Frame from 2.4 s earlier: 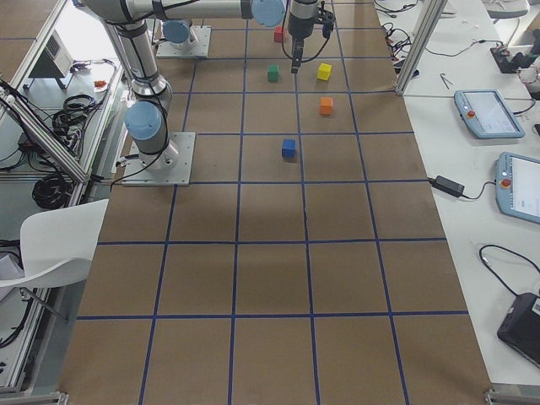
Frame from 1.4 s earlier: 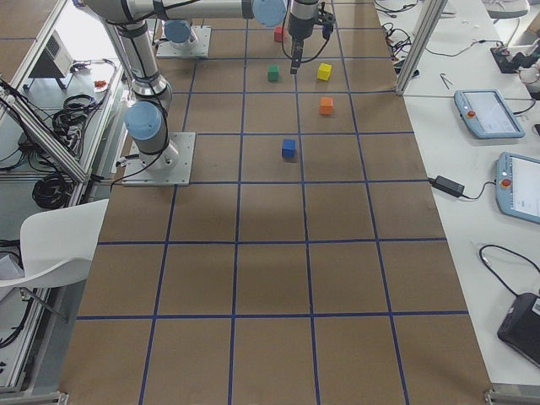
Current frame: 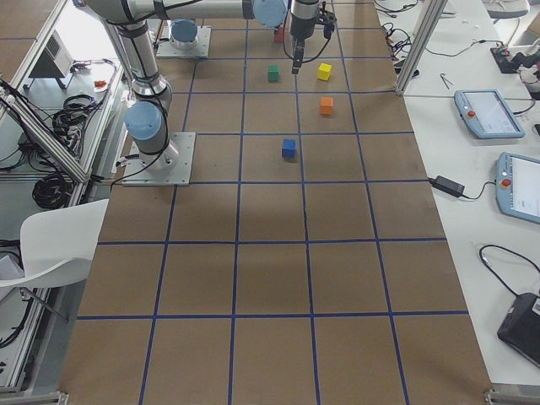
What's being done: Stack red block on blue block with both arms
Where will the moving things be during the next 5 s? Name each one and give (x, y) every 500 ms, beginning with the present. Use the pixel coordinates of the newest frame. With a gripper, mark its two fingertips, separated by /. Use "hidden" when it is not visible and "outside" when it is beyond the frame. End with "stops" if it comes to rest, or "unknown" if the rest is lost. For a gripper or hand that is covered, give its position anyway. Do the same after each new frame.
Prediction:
red block: (279, 34) (281, 30) (284, 29) (290, 33) (289, 51) (286, 73) (283, 95) (282, 97) stops
left gripper: (279, 36)/(279, 31) (281, 32)/(281, 27) (284, 31)/(284, 26) (289, 35)/(290, 30) (287, 53)/(290, 48) (284, 76)/(287, 70) (280, 96)/(285, 91) (284, 77)/(288, 72) (289, 58)/(292, 52) outside outside
right gripper: (295, 74)/(296, 66) (295, 74)/(296, 66) (295, 74)/(296, 66) (295, 74)/(295, 66) (294, 74)/(295, 66) (294, 74)/(295, 66) (293, 74)/(295, 66) (291, 76)/(294, 68) (288, 77)/(292, 69) (282, 82)/(287, 74) (275, 90)/(278, 81)

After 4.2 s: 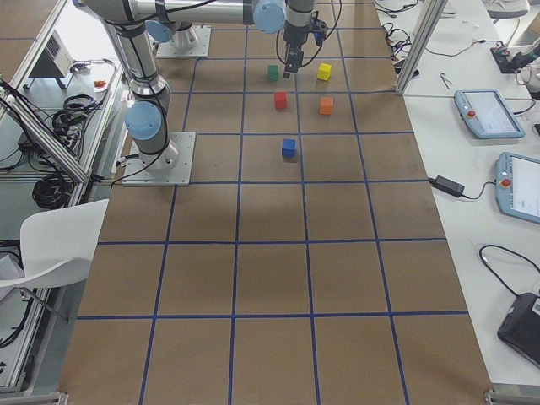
red block: (280, 100) (280, 100) (280, 100) (280, 100) (280, 101) (281, 106) (285, 118) (288, 130) (290, 138) stops
right gripper: (287, 78)/(292, 70) (279, 85)/(283, 77) (273, 93)/(276, 84) (276, 99)/(279, 92) (279, 104)/(281, 99) (281, 108)/(282, 103) (284, 120)/(286, 115) (287, 133)/(289, 127) (288, 141)/(291, 135) stops

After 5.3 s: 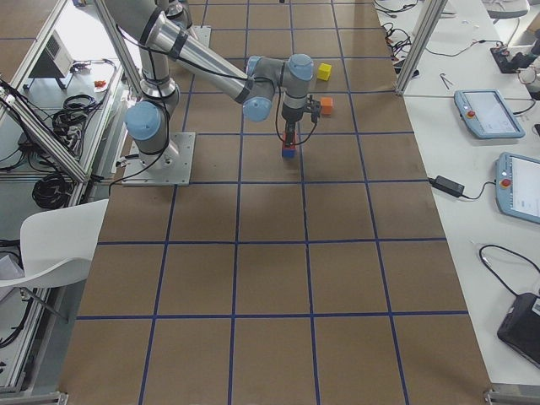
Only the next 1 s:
right gripper: (289, 146)/(290, 136) (289, 121)/(290, 112) (289, 96)/(290, 87)

